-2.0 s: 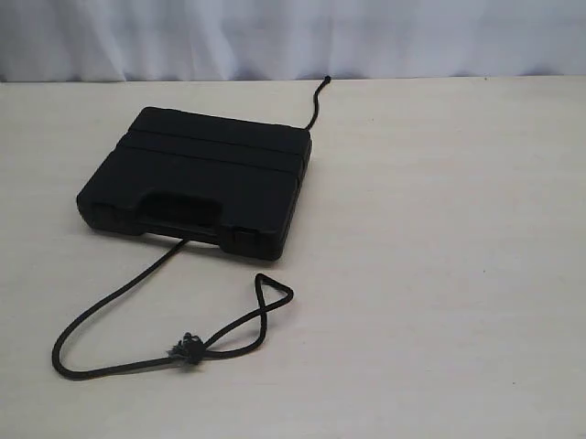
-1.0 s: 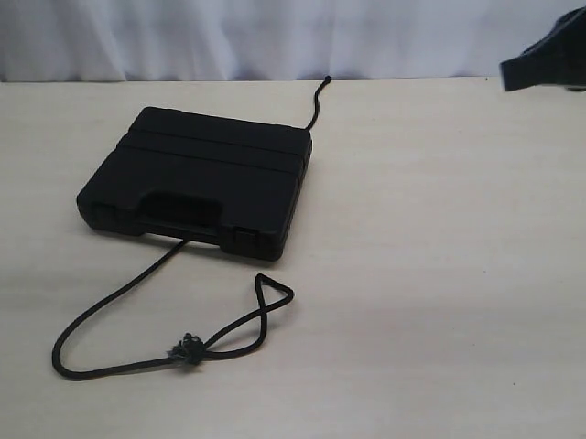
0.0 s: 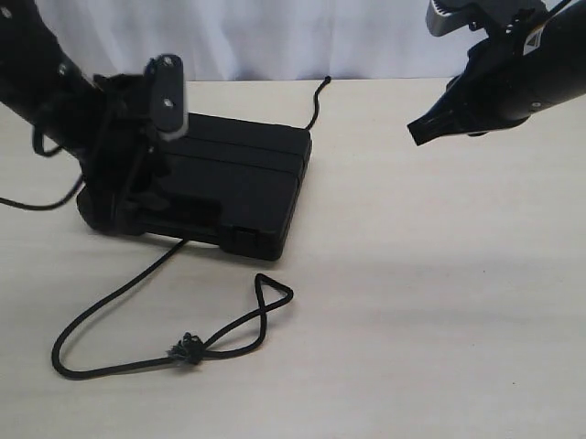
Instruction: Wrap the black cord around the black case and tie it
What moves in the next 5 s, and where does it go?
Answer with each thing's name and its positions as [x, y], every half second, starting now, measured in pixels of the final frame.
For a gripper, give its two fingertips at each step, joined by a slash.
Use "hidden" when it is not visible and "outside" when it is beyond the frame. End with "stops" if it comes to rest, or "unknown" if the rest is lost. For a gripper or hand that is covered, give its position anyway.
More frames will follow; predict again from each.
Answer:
black plastic case: [200, 181] [200, 181] [200, 179] [183, 171] [179, 167] [180, 166] [181, 162] stops
black knotted cord: [181, 293] [181, 293] [181, 293] [174, 298] stops
robot's left gripper: [166, 173]/[165, 207] [182, 217]/[173, 252] [184, 226]/[180, 240] [165, 186]/[159, 204] [162, 173]/[156, 192] [165, 167]/[159, 187] [166, 163]/[161, 183] stops
robot's right gripper: [437, 121]/[441, 119] [437, 121]/[441, 119] [436, 119]/[440, 117] [349, 139]/[378, 102] [289, 192]/[307, 118] [320, 211]/[340, 141] [301, 199]/[333, 134] [297, 183]/[329, 117] [276, 189]/[315, 125] [252, 203]/[277, 126] [244, 202]/[272, 130]

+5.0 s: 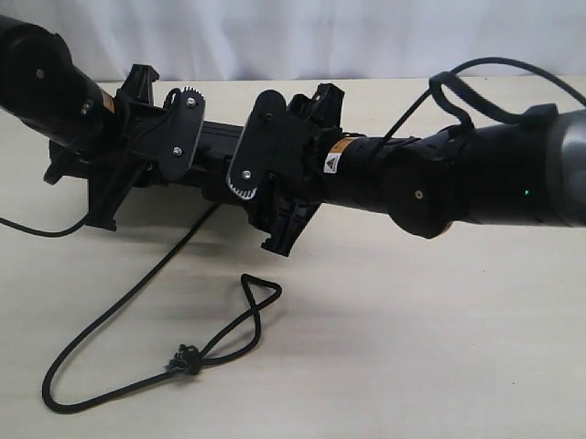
black plastic case: [181, 162] [181, 162] [181, 162] [181, 160] [182, 154] [183, 148] [185, 143] [209, 123] [244, 112] stops
black knotted cord: [173, 298] [173, 298] [173, 298] [173, 298] [173, 297] [174, 296] [174, 295] [174, 245] [169, 186] [178, 182] [186, 179]
robot's left gripper: [167, 162]/[161, 182] [167, 163]/[162, 182] [167, 162]/[161, 182] [167, 161]/[162, 180] [154, 108]/[148, 167] [154, 225]/[147, 287] [197, 344]/[195, 403] [149, 299]/[149, 312] [137, 201]/[141, 211] [146, 211]/[149, 222] [158, 183]/[160, 194]
robot's right gripper: [244, 202]/[272, 130] [241, 208]/[268, 139] [234, 207]/[260, 140] [231, 196]/[249, 143] [234, 194]/[254, 142] [234, 192]/[256, 141] [232, 187]/[259, 138] [254, 175]/[288, 131] [278, 165]/[318, 127] stops

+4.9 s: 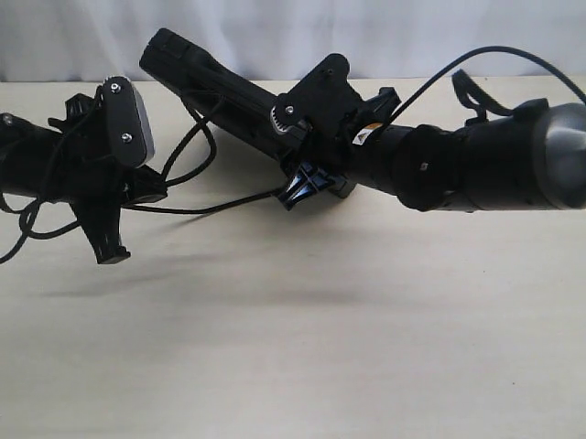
black plastic case: [244, 112] [244, 112] [244, 112] [244, 112] [244, 112] [244, 112] [245, 119] [250, 141] [258, 141] stops
black knotted cord: [185, 179] [191, 178] [200, 174] [207, 168] [217, 173] [209, 170] [211, 168] [221, 168] [228, 165] [229, 165] [234, 155]
robot's left gripper: [157, 183]/[160, 194] [165, 194]/[166, 205] [176, 173]/[177, 184] [192, 145]/[194, 155] [209, 167]/[209, 178] [194, 153]/[194, 163] [203, 142]/[206, 152] [211, 145]/[215, 155] stops
robot's right gripper: [277, 165]/[318, 127] [277, 165]/[318, 128] [277, 165]/[318, 128] [277, 164]/[318, 127] [277, 164]/[318, 127] [277, 164]/[318, 127] [277, 168]/[317, 130] [261, 204]/[324, 151] [246, 101]/[307, 77] [223, 98]/[259, 94] [234, 92]/[237, 91]

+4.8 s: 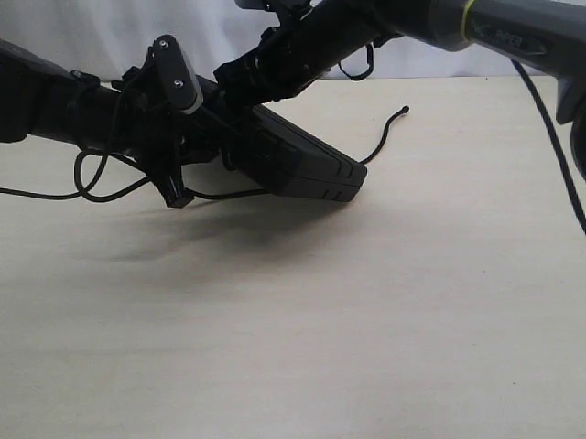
black plastic case: [259, 140] [257, 151] [253, 168] [251, 177] stops
black knotted cord: [229, 165] [242, 142] [247, 137] [247, 140] [246, 141] [245, 144] [245, 145] [252, 143] [264, 138] [265, 143] [261, 151]
robot's left gripper: [212, 144]/[215, 154] [192, 129]/[214, 157] [176, 121]/[204, 155] [225, 115]/[252, 148] [258, 125]/[262, 129] [239, 130]/[242, 134] [250, 138]/[253, 143] [250, 139]/[253, 143] [263, 126]/[263, 128] [252, 143]/[253, 144] [252, 144]/[252, 145]
robot's right gripper: [227, 102]/[244, 100] [235, 49]/[238, 49] [249, 36]/[253, 37] [247, 35]/[251, 36] [247, 37]/[251, 37] [262, 36]/[323, 34] [296, 75]/[317, 75] [251, 117]/[254, 115] [301, 95]/[304, 93] [326, 82]/[341, 75] [311, 110]/[339, 100]

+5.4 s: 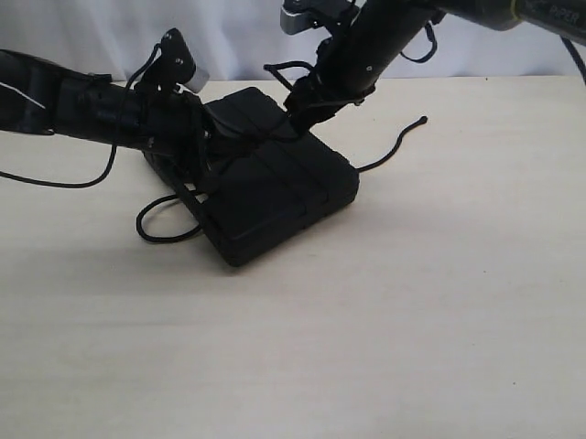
black knotted cord: [260, 152] [260, 150] [265, 152] [263, 154] [263, 154] [265, 158] [269, 165] [275, 156] [277, 156] [277, 160] [275, 163]
robot's left gripper: [252, 144]/[252, 145] [251, 144]/[252, 145] [251, 144]/[252, 145] [251, 144]/[252, 145] [251, 144]/[252, 145] [247, 140]/[248, 141] [246, 145]/[247, 147] [253, 111]/[253, 114] [248, 118]/[247, 120] [247, 109]/[246, 111] [249, 120]/[248, 122]
robot's right gripper: [291, 126]/[321, 109] [300, 93]/[329, 86] [385, 70]/[415, 56] [308, 55]/[337, 46] [288, 85]/[314, 77] [351, 88]/[355, 87] [373, 100]/[381, 99] [358, 93]/[400, 84] [356, 104]/[385, 109] [330, 122]/[355, 130] [344, 149]/[355, 151]

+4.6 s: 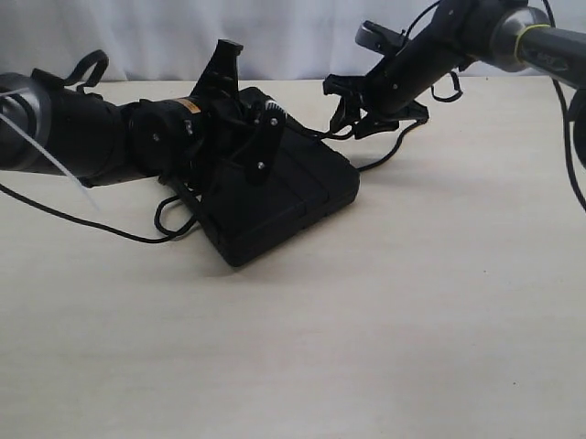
black knotted cord: [277, 161] [274, 164] [270, 166] [271, 159] [274, 151] [276, 148] [276, 150] [275, 151] [273, 151] [273, 149] [281, 153]
robot's left gripper: [247, 109]/[246, 111] [249, 123]/[248, 125] [251, 115]/[246, 132] [234, 74]/[230, 122] [249, 90]/[260, 149] [239, 53]/[277, 83] [296, 77]/[327, 76] [317, 105]/[333, 109] [278, 101]/[279, 101] [259, 86]/[260, 86] [260, 99]/[262, 99]
robot's right gripper: [329, 127]/[354, 134] [338, 149]/[343, 150] [323, 152]/[352, 161] [333, 148]/[336, 149] [335, 109]/[338, 109] [337, 93]/[339, 92] [337, 97]/[339, 97] [337, 97]/[339, 96] [333, 105]/[336, 105] [329, 97]/[332, 96] [329, 98]/[331, 97]

